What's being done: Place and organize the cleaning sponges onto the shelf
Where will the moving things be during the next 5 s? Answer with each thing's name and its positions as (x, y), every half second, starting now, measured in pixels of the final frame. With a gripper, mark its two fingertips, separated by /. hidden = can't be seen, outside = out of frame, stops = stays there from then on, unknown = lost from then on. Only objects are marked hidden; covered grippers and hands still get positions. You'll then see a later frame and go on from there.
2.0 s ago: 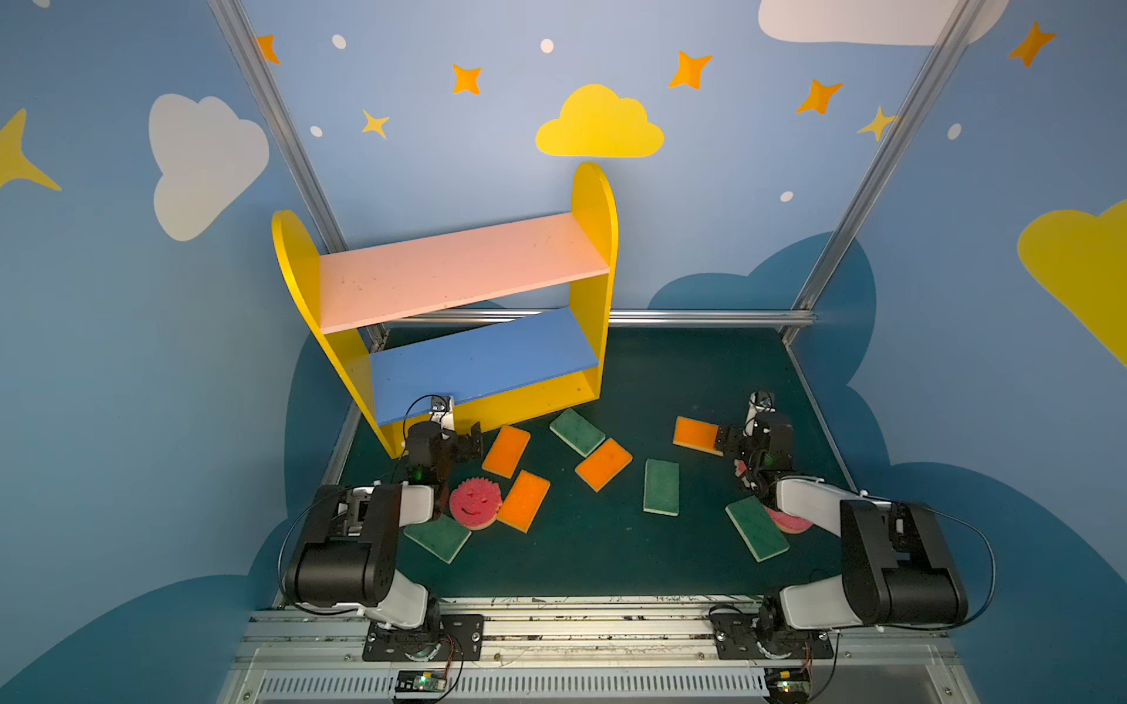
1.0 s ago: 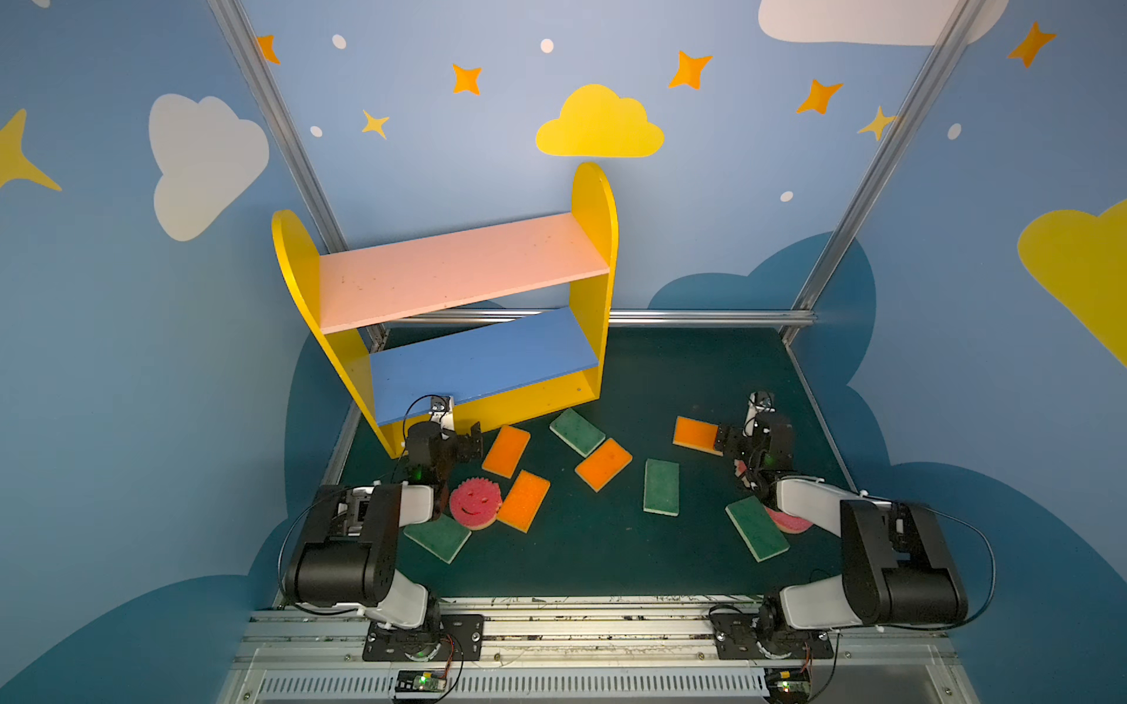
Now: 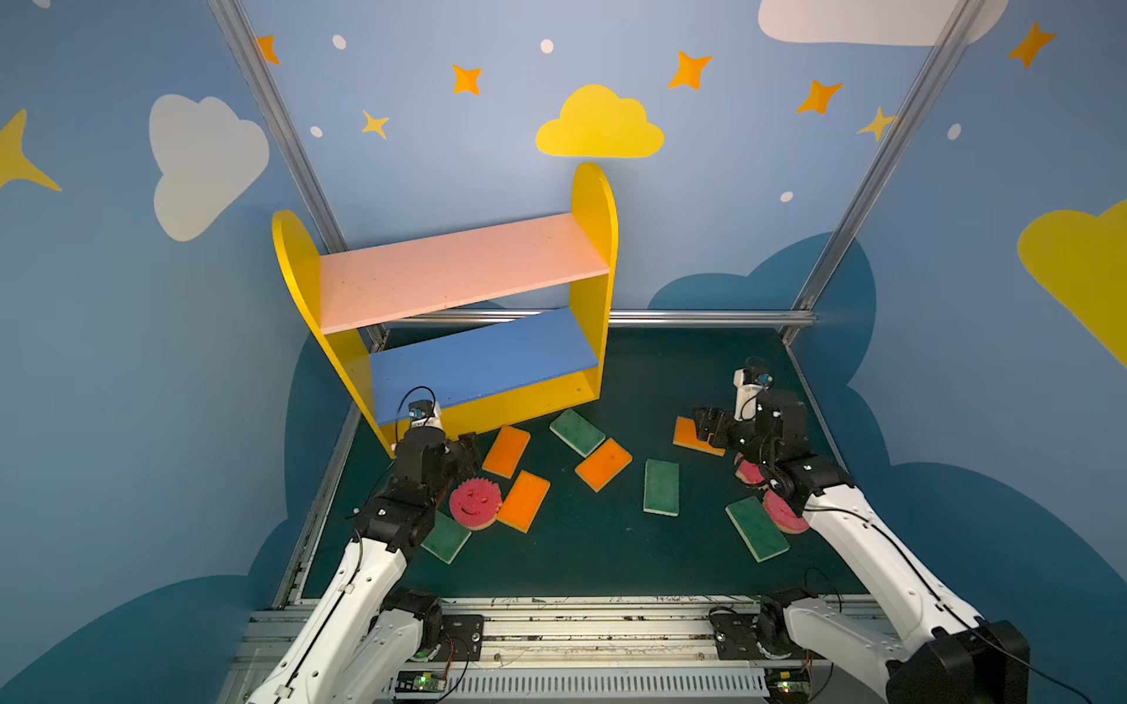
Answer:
pink smiley sponge: (474, 503) (474, 503) (475, 502) (477, 498) (479, 492) (485, 488) (493, 455) (502, 414) (495, 329) (449, 275) (393, 241)
robot's left gripper: (442, 441)/(473, 434) (455, 502)/(479, 493) (453, 521)/(471, 512) (450, 515)/(467, 505) (449, 509)/(465, 499) (458, 497)/(463, 494) (472, 468)/(476, 466) (476, 417)/(478, 416) (463, 330)/(465, 330) (416, 280)/(418, 280) (361, 254)/(362, 253)
robot's right gripper: (697, 409)/(730, 413) (641, 444)/(670, 441) (627, 444)/(656, 443) (627, 445)/(656, 445) (625, 450)/(654, 449) (625, 451)/(653, 451) (625, 452)/(654, 451) (626, 448)/(655, 448) (619, 454)/(648, 452) (612, 460)/(640, 455) (602, 471)/(631, 464)

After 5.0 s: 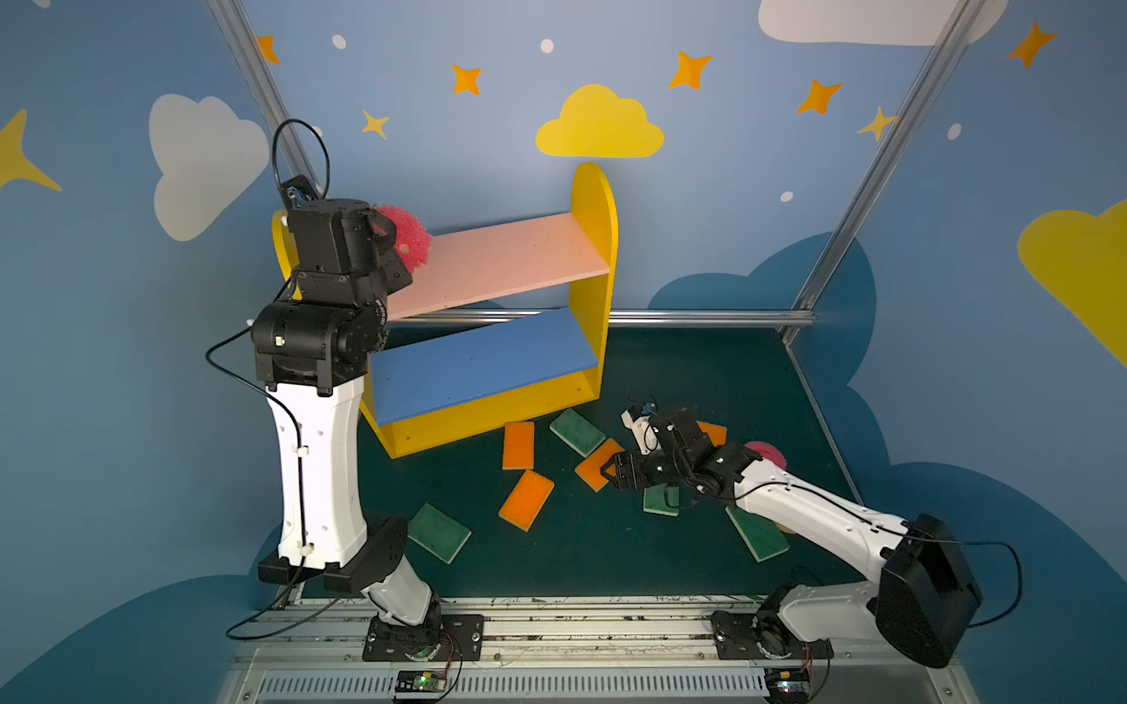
pink smiley sponge: (393, 241) (376, 263) (369, 282) stops
robot's left gripper: (361, 254)/(362, 253) (350, 277)/(351, 277) (338, 296)/(351, 286) (335, 294)/(366, 272) (419, 276)/(469, 269) (523, 338)/(574, 345) (547, 385)/(595, 388) (533, 466)/(576, 469) (522, 474)/(565, 476) (514, 478)/(558, 480) (507, 481)/(551, 484)
robot's right gripper: (602, 471)/(631, 464) (599, 475)/(627, 468) (598, 474)/(626, 466) (599, 472)/(627, 465) (609, 463)/(639, 457) (675, 433)/(706, 442) (730, 430)/(759, 451) (734, 448)/(761, 472) (731, 445)/(758, 466) (730, 449)/(752, 464) (736, 456)/(748, 463)

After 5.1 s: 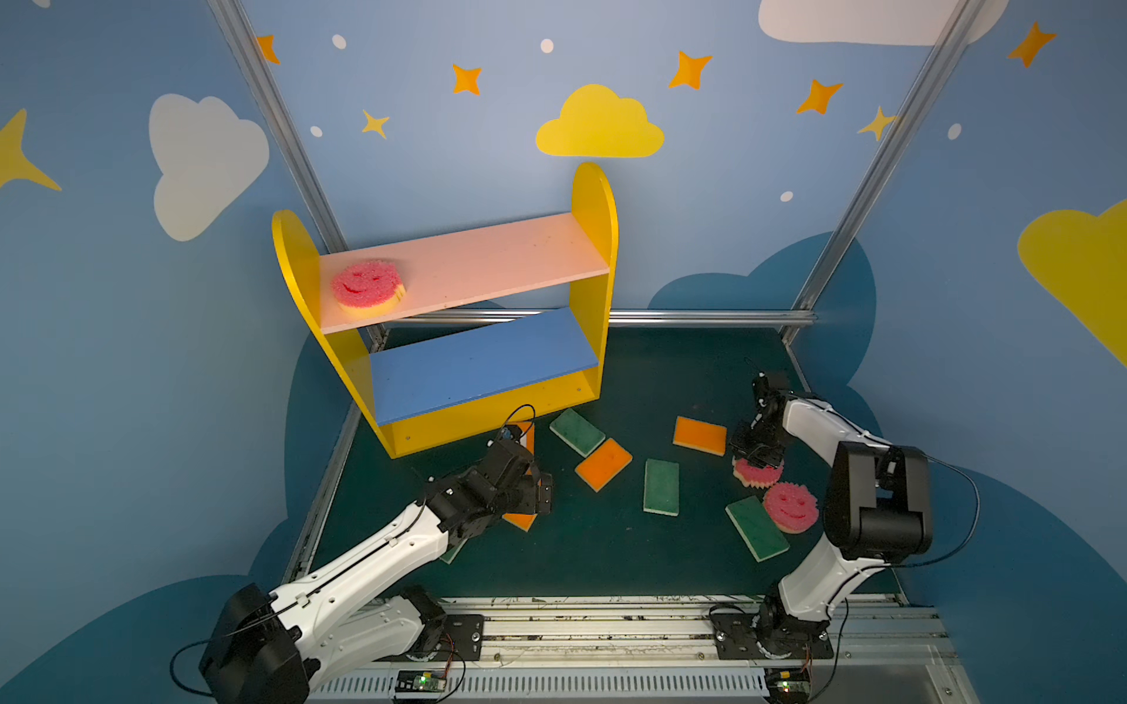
pink smiley sponge: (757, 466) (748, 461) (723, 424) (658, 387) (602, 409) (576, 421) (572, 423) (561, 411) (544, 389) (505, 308) (451, 260)
robot's left gripper: (507, 482)/(551, 485) (504, 483)/(549, 486) (499, 482)/(544, 485) (496, 481)/(536, 483) (518, 447)/(552, 444) (540, 429)/(566, 425) (550, 423)/(565, 419) (551, 421)/(558, 419) (527, 388)/(535, 385) (485, 308)/(493, 303) (431, 263)/(437, 257)
robot's right gripper: (737, 458)/(746, 462) (733, 458)/(737, 459) (711, 423)/(713, 424) (648, 388)/(650, 387) (596, 423)/(597, 422) (574, 436)/(574, 435) (569, 441)/(569, 440) (564, 446)/(572, 436) (599, 432)/(616, 416) (604, 441)/(621, 425) (600, 442)/(618, 426)

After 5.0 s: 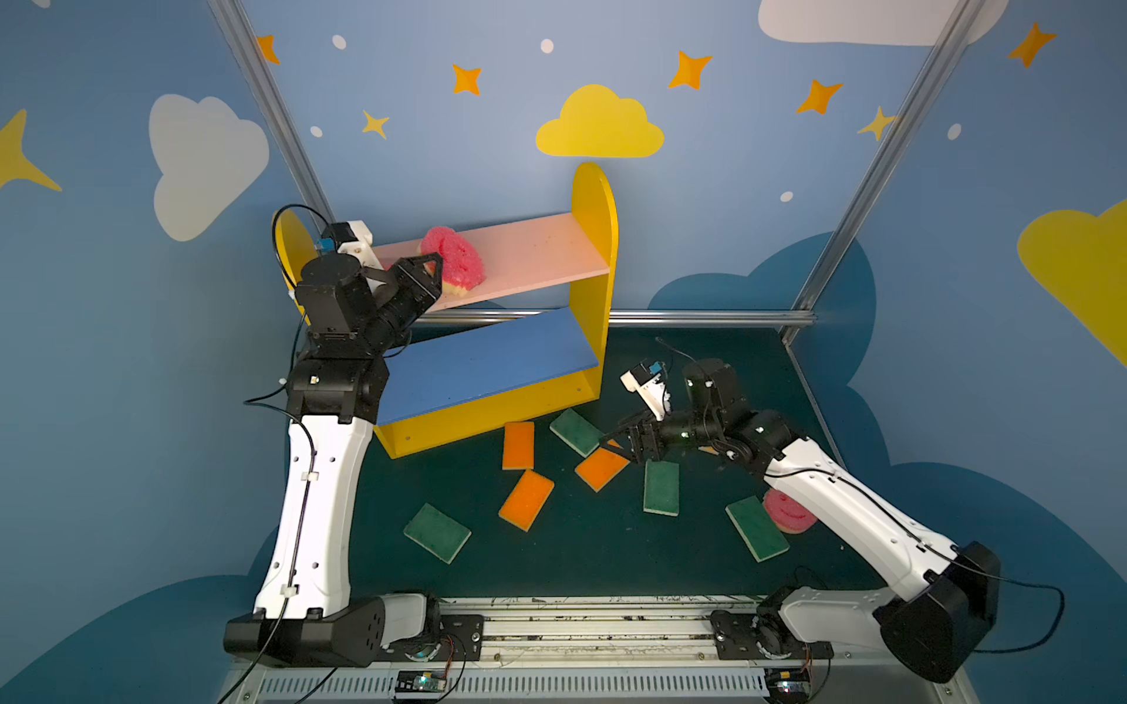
pink smiley sponge: (789, 509) (789, 509) (789, 509) (789, 509) (789, 509) (789, 509) (789, 509) (788, 508) (772, 497) (734, 474) (697, 460)
orange rectangular sponge: (696, 433) (696, 433) (696, 433) (696, 433) (696, 433) (696, 433) (696, 433) (696, 433) (692, 431) (684, 427) (675, 422)
robot's left gripper: (431, 263)/(437, 257) (433, 255)/(440, 247) (429, 278)/(450, 258) (425, 287)/(455, 262) (431, 304)/(465, 281) (502, 359)/(541, 346) (552, 392)/(593, 388) (561, 430)/(601, 426) (569, 444)/(606, 440) (564, 450)/(602, 446) (561, 453)/(599, 449)
robot's right gripper: (600, 442)/(618, 426) (598, 444)/(616, 428) (597, 445)/(614, 429) (594, 447)/(612, 430) (595, 445)/(614, 430) (647, 415)/(673, 417) (725, 422)/(750, 445) (771, 470)/(792, 502) (770, 470)/(788, 502) (734, 445)/(751, 470) (673, 441)/(692, 460)

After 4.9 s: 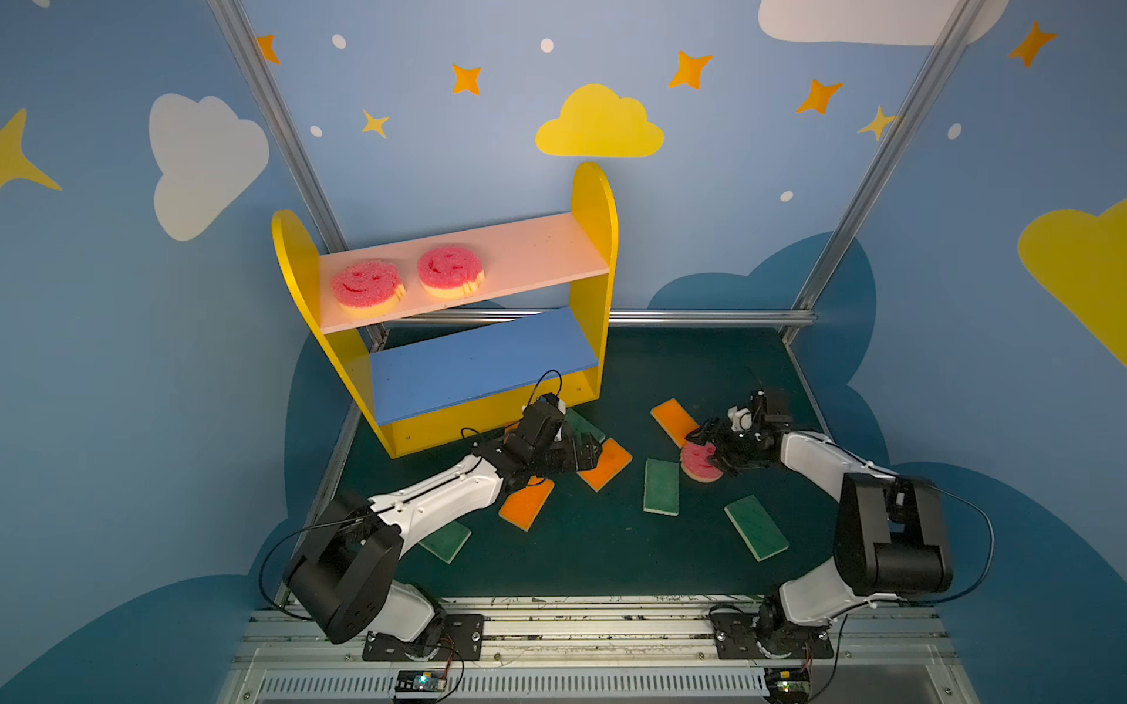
pink smiley sponge: (703, 459) (683, 463) (683, 463) (683, 463) (682, 463) (681, 458) (675, 444) (669, 435) (663, 428) (657, 421) (629, 364)
robot's left gripper: (561, 453)/(600, 448) (577, 451)/(605, 449) (618, 448)/(644, 450) (638, 449)/(663, 451) (646, 453)/(671, 456) (637, 453)/(663, 456) (636, 450)/(662, 451) (643, 448)/(664, 448) (651, 447)/(661, 447) (643, 433)/(653, 433) (615, 382)/(626, 381)
robot's right gripper: (687, 438)/(705, 459) (677, 429)/(693, 445) (696, 444)/(711, 459) (693, 468)/(704, 479) (693, 472)/(698, 476) (695, 471)/(695, 471) (691, 451)/(692, 452) (679, 449)/(679, 449) (678, 448)/(679, 449) (674, 434)/(687, 450) (689, 423)/(698, 439)

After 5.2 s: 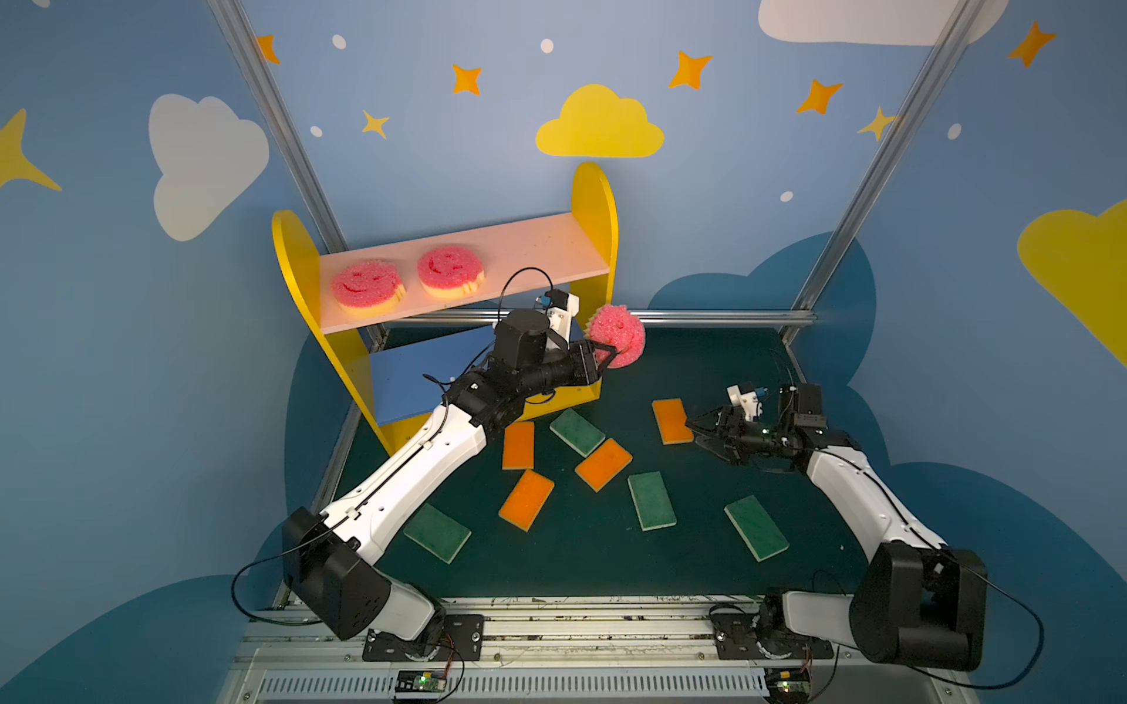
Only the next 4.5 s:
pink smiley sponge: (615, 336) (569, 292) (544, 236) (537, 236) (534, 248) stops
robot's left gripper: (601, 350)/(613, 349) (559, 308)/(571, 305) (535, 257)/(547, 252) (528, 256)/(542, 248) (521, 261)/(546, 245) (518, 270)/(552, 251) (519, 287)/(556, 270) (529, 378)/(566, 369) (516, 456)/(539, 451) (502, 490)/(528, 483)
robot's right gripper: (686, 423)/(695, 439) (677, 428)/(687, 444) (672, 430)/(682, 445) (671, 430)/(681, 445) (671, 431)/(681, 445) (669, 432)/(679, 446) (665, 434)/(676, 448) (656, 437)/(668, 450) (634, 450)/(649, 460) (621, 459)/(638, 468)

